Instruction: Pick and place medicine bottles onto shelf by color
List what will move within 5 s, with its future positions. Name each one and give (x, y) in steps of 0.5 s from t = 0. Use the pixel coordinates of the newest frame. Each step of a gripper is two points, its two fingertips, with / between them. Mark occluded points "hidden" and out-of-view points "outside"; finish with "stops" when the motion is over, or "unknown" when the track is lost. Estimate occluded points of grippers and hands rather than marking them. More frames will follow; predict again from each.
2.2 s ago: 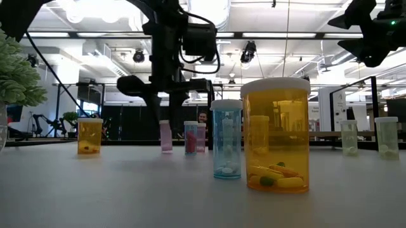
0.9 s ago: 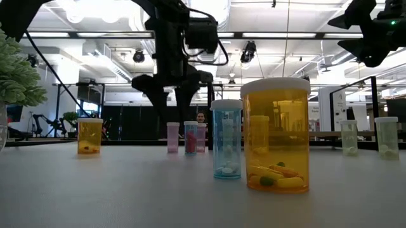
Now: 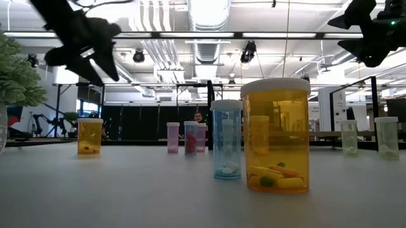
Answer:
robot's left gripper: (104, 81)/(118, 75) (102, 81)/(109, 72) (106, 69)/(106, 62) (105, 64)/(104, 56) (105, 67)/(105, 60) (106, 68)/(105, 61) (106, 69)/(105, 62) (106, 71)/(106, 65) (106, 72)/(106, 66) stops
robot's right gripper: (326, 24)/(337, 41) (326, 24)/(337, 41) (326, 24)/(337, 41) (326, 24)/(337, 41) (326, 24)/(338, 41) (311, 44)/(324, 55) (281, 47)/(297, 54) (263, 78)/(282, 85) (244, 91)/(266, 101) (248, 96)/(275, 102) (240, 115)/(272, 117)

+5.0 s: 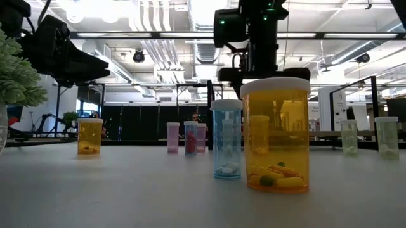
amber pill bottle: (259, 135) (259, 135) (259, 135) (259, 135) (257, 135) (255, 131) (254, 123) (253, 114) (250, 113) (247, 116) (246, 117)
robot's right gripper: (240, 115)/(272, 117) (234, 114)/(270, 119) (232, 117)/(270, 123) (228, 130)/(266, 136) (229, 131)/(260, 136) (233, 132)/(256, 136) (237, 121)/(259, 124) (242, 96)/(258, 97) (242, 100)/(251, 100) (235, 106)/(242, 107) (234, 105)/(240, 106)

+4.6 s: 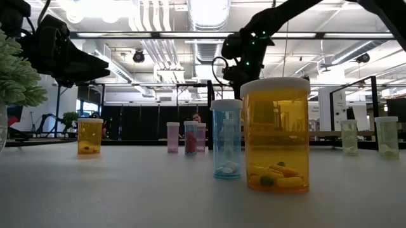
robot's right gripper: (236, 106)/(243, 107) (234, 105)/(239, 106) (234, 112)/(240, 113) (236, 114)/(242, 115) (234, 114)/(240, 116) (232, 114)/(238, 115) (234, 115)/(241, 116) (234, 116)/(244, 118) (253, 112)/(266, 115) (278, 105)/(299, 109) (312, 117)/(341, 120)

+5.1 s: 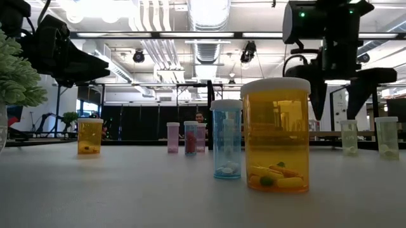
pale green pill bottle: (350, 138) (350, 138) (350, 138) (350, 138) (350, 138) (350, 138) (345, 136) (323, 125) (301, 115) (276, 117) (264, 121)
robot's right gripper: (315, 121)/(345, 123) (322, 130)/(355, 133) (329, 133)/(354, 135) (329, 133)/(354, 135) (328, 133)/(354, 135) (331, 134)/(352, 136) (334, 134)/(349, 136) (325, 129)/(339, 131) (291, 107)/(301, 109) (266, 109)/(273, 109) (254, 118)/(259, 119)

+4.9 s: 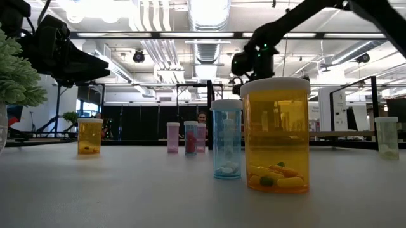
robot's right gripper: (257, 118)/(262, 118) (250, 120)/(255, 120) (251, 119)/(257, 120) (251, 119)/(257, 119) (250, 113)/(259, 114) (255, 98)/(269, 99) (282, 90)/(308, 90) (320, 94)/(366, 93) (382, 89)/outside outside outside

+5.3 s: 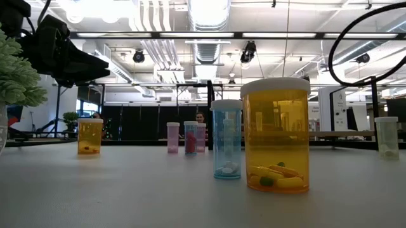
blue bottle with red pills: hidden hidden hidden hidden hidden hidden (390, 61) (320, 82) (286, 109) (279, 116) (276, 119)
robot's right gripper: outside outside outside outside outside outside outside (302, 84)/(309, 85) (279, 106)/(286, 106) (270, 120)/(276, 120) (269, 119)/(274, 120)

